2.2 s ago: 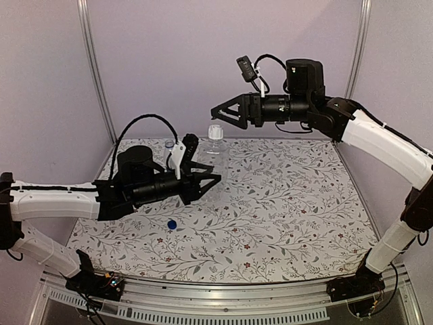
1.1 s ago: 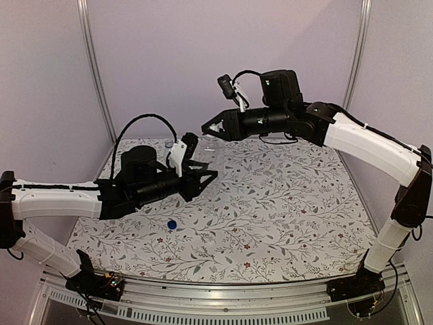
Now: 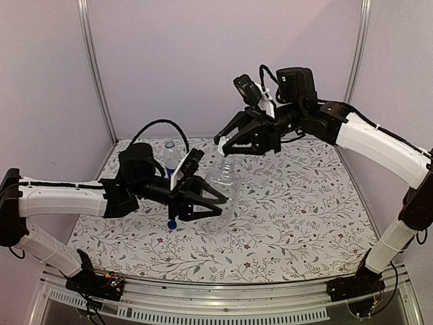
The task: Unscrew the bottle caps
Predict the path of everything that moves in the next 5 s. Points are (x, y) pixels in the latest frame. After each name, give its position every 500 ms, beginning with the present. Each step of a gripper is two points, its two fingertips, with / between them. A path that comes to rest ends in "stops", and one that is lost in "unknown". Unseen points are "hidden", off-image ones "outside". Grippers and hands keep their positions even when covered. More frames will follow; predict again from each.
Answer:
clear unlabelled plastic bottle: (220, 194) (219, 194) (199, 174) (167, 145) (166, 146) (165, 148) (166, 148) (166, 149) (169, 154) (181, 164) (192, 171)
white bottle cap: (224, 146) (226, 140) (242, 129) (249, 164) (232, 204) (231, 216) (232, 219) (234, 222) stops
robot's left gripper: (225, 202)/(221, 212) (223, 201)/(219, 211) (204, 176)/(204, 186) (169, 145)/(176, 151) (167, 148)/(174, 153) (166, 148)/(173, 154) (166, 149)/(174, 154) (165, 149)/(173, 154) (167, 154)/(175, 160) (182, 167)/(189, 174) (194, 175)/(200, 182)
robot's right gripper: (223, 148)/(217, 142) (226, 142)/(220, 136) (235, 130)/(235, 125) (243, 165)/(246, 160) (226, 208)/(230, 203) (225, 219)/(230, 215) (227, 220)/(231, 215) (226, 224)/(237, 213) (224, 203)/(239, 188) (215, 149)/(227, 134) (202, 135)/(213, 126)

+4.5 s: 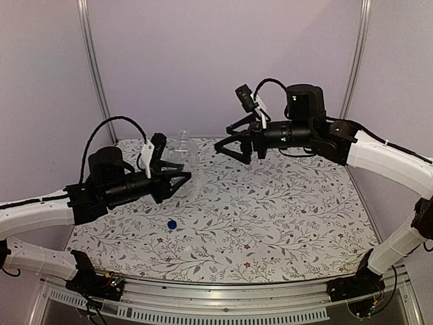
clear unlabelled plastic bottle: (181, 165) (193, 172) (196, 179) (197, 178) (198, 178) (207, 174) (234, 168) (236, 174) (239, 179) stops
robot's left gripper: (183, 168)/(190, 175) (195, 175)/(201, 182) (198, 178)/(205, 185) (200, 177)/(207, 185) (198, 175)/(208, 186) (184, 163)/(205, 182) (155, 146)/(178, 160) (155, 149)/(178, 162) stops
robot's right gripper: (215, 148)/(226, 132) (201, 136)/(212, 127) (195, 152)/(203, 146) (197, 152)/(201, 148) (197, 151)/(202, 148) (207, 149)/(213, 145) (230, 146)/(237, 143) (231, 156)/(238, 153) (232, 161)/(239, 158) (233, 162)/(244, 157) (231, 163)/(250, 153)

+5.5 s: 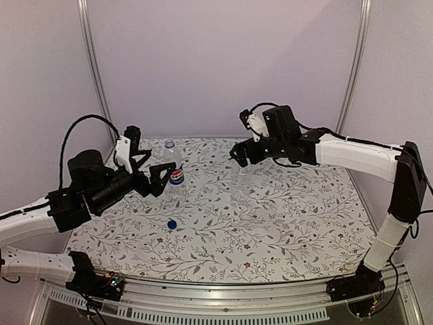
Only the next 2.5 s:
robot's left gripper: (151, 153)/(175, 165) (128, 141)/(154, 146) (107, 124)/(130, 122) (105, 124)/(129, 126) stops
robot's right gripper: (232, 153)/(255, 143) (276, 125)/(299, 125) (302, 116)/(324, 118) (313, 112)/(336, 111) (311, 117)/(334, 114) (311, 119)/(334, 116)

